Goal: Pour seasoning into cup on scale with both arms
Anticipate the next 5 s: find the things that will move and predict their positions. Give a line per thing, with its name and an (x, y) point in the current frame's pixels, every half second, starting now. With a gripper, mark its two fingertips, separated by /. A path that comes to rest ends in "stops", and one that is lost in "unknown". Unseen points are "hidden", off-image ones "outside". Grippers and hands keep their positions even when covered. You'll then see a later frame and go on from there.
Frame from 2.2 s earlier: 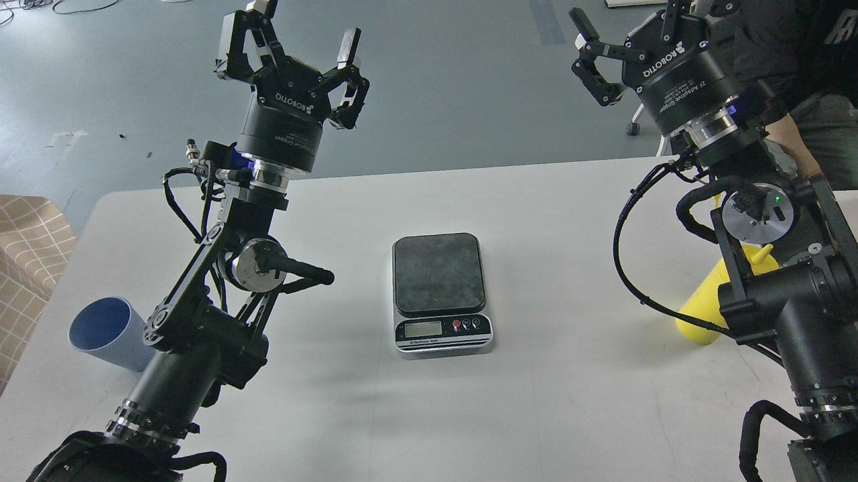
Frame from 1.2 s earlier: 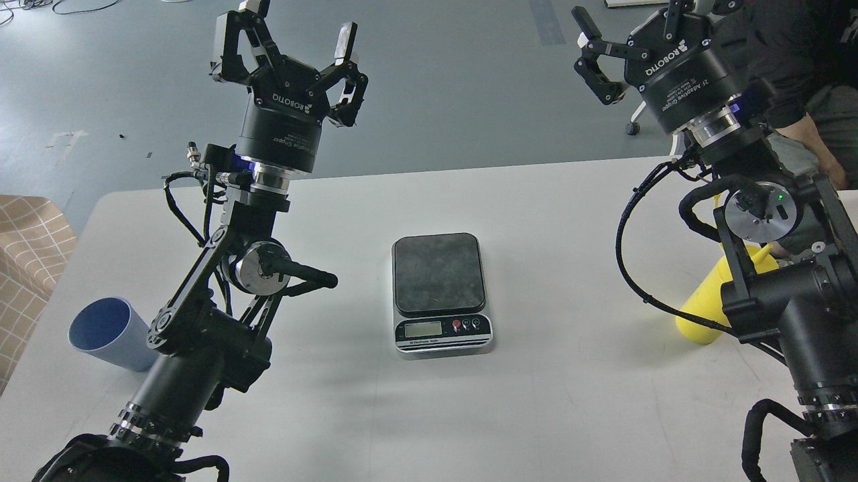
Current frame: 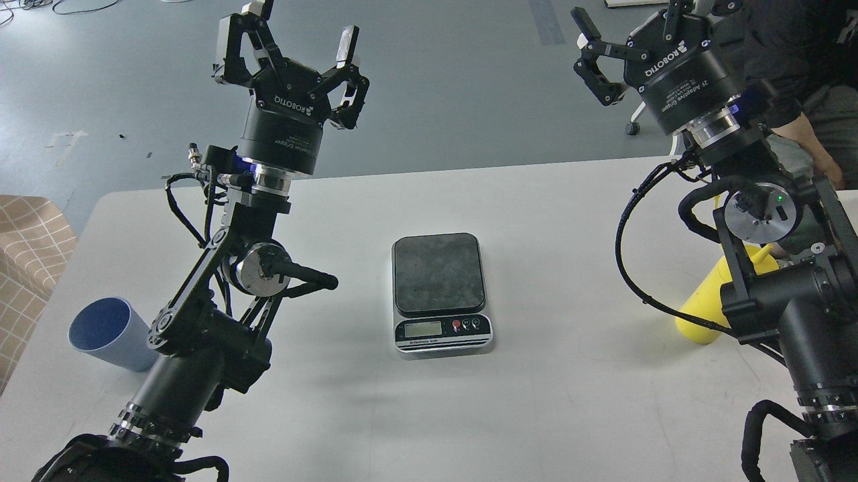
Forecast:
robot's left gripper: outside/(347, 25) outside/(344, 24) outside/(347, 23) outside/(348, 19) outside/(337, 14) outside (142, 10)/(134, 36) (132, 124)/(101, 135) (69, 219)/(11, 207) (77, 288)/(21, 279) (85, 305)/(30, 300)
robot's right gripper: outside/(582, 6) outside/(582, 7) outside/(582, 6) outside/(582, 7) outside/(585, 7) outside/(588, 6) outside/(588, 14) outside/(591, 16) stops

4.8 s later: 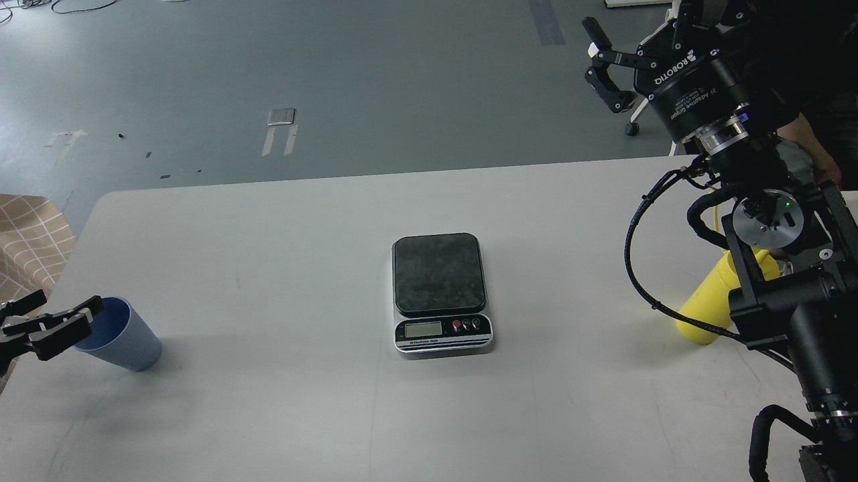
blue cup: (117, 335) (117, 335) (112, 331) (105, 327) (180, 279) (261, 227) (370, 190) (416, 247) (422, 252) (439, 247) (444, 245)
robot's left gripper: (99, 301)/(46, 295) (83, 311)/(28, 307) (96, 313)/(42, 309) (100, 316)/(91, 316) (100, 319)/(100, 319) (159, 251)/(159, 251) (358, 170)/(358, 170) (424, 229)/(424, 226) (420, 234)/(419, 230) (441, 230)/(441, 226) (446, 227)/(445, 223)
robot's right gripper: outside/(593, 16) outside/(597, 20) outside/(596, 20) outside/(598, 20) outside/(595, 26) outside/(596, 35) outside/(598, 39) outside/(605, 53) (696, 3)/(622, 64) (726, 25)/(648, 81) (736, 29)/(656, 85)

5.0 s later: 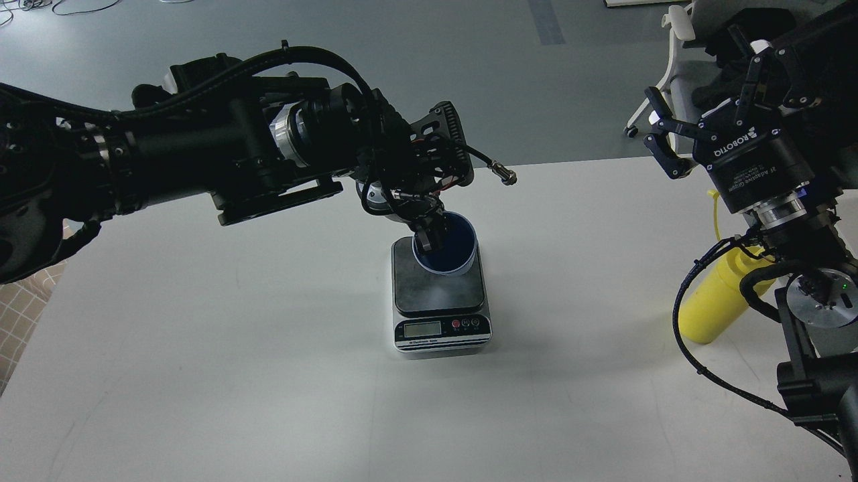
blue cup: (444, 245) (430, 265) (428, 272) (454, 262) stops
robot's left gripper: (447, 228)/(446, 224) (435, 252)/(433, 243) (438, 260)/(431, 226) (446, 239)/(437, 202) (524, 80)/(478, 42) outside outside/(386, 15) outside/(386, 47) (397, 12)/(412, 70) (415, 38)/(424, 94) (420, 48)/(427, 103)
robot's right gripper: (736, 29)/(656, 86) (746, 42)/(665, 97) (759, 38)/(675, 94) (757, 42)/(674, 97) (755, 45)/(672, 100) (754, 42)/(673, 98) (761, 39)/(681, 95) outside outside outside outside

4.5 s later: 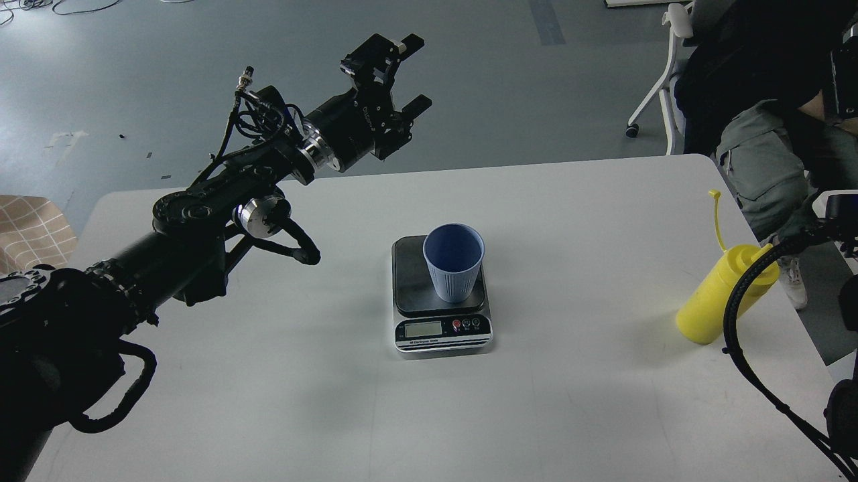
robot's left gripper: (415, 39)/(425, 95) (420, 48)/(428, 103) (432, 59)/(438, 113) (438, 76)/(442, 128) (434, 68)/(438, 121) (435, 67)/(440, 119) (424, 62)/(430, 115) outside/(375, 29) outside outside/(381, 12) outside/(396, 37)
robot's right gripper: outside outside outside/(839, 217) (852, 252)/(762, 258) (821, 301)/(741, 306) (782, 304)/(709, 311) (777, 282)/(705, 290) (781, 273)/(708, 281) (777, 270)/(705, 279) (749, 261)/(685, 270) (719, 264)/(719, 264)

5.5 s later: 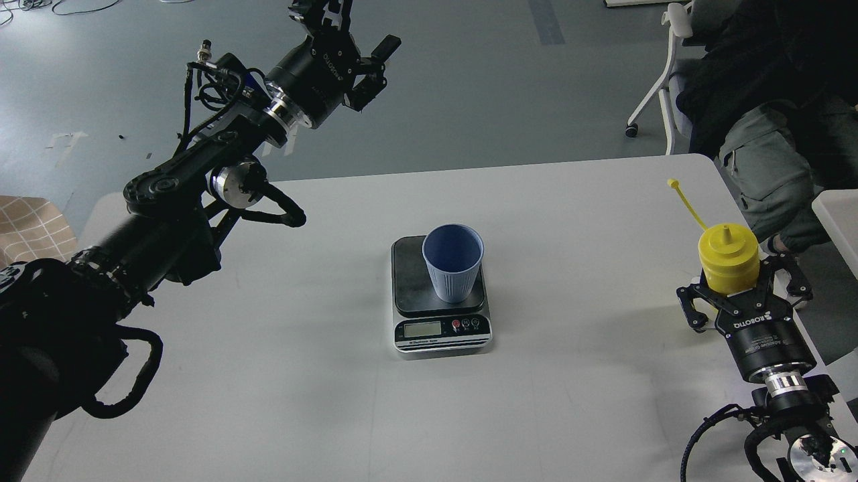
yellow squeeze bottle: (728, 269) (716, 165) (633, 91) (537, 126) (529, 126) (518, 128) (548, 109) (655, 94) (732, 121) (707, 169) (673, 209)
robot's left gripper: outside/(393, 36) outside/(381, 25) outside/(369, 17) outside/(363, 5) outside/(358, 0) outside outside/(365, 1) outside/(382, 9) outside/(393, 26) outside/(404, 46) (383, 6)/(404, 64)
robot's right gripper: (721, 247)/(721, 247) (698, 143)/(698, 143) (619, 71)/(619, 71) (510, 116)/(510, 116) (480, 136)/(480, 136) (473, 130)/(473, 130) (517, 91)/(517, 91) outside (725, 96)/(725, 96) (700, 148)/(700, 148) (660, 192)/(659, 192)

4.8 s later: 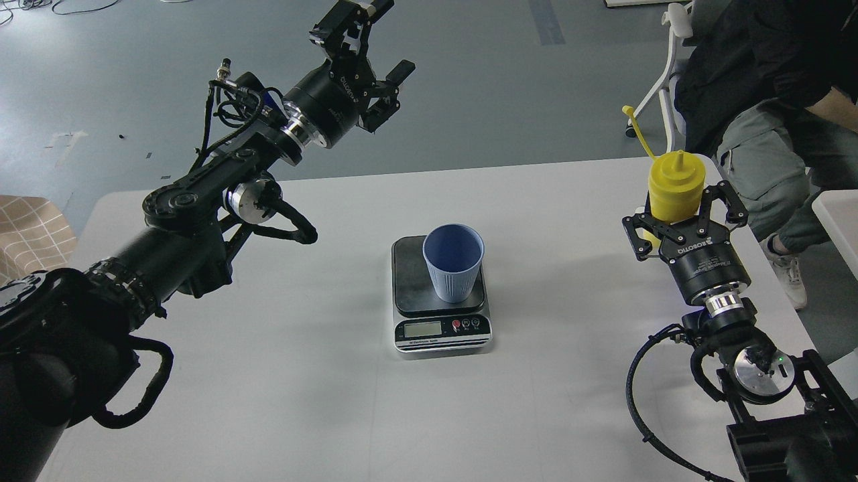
yellow squeeze bottle: (672, 202) (676, 225) (676, 241) (686, 260) (690, 272) (693, 285) stops
robot's left gripper: (386, 3)/(407, 62) (383, 8)/(403, 66) (391, 15)/(409, 73) (394, 16)/(411, 74) (415, 30)/(429, 86) (422, 33)/(435, 89) (429, 36)/(442, 92) (423, 28)/(438, 85) outside/(425, 27) outside outside
robot's right gripper: (662, 181)/(661, 182) (670, 201)/(658, 204) (689, 221)/(644, 232) (706, 237)/(644, 251) (716, 269)/(651, 283) (733, 305)/(665, 317) (825, 287)/(743, 299) outside outside outside outside

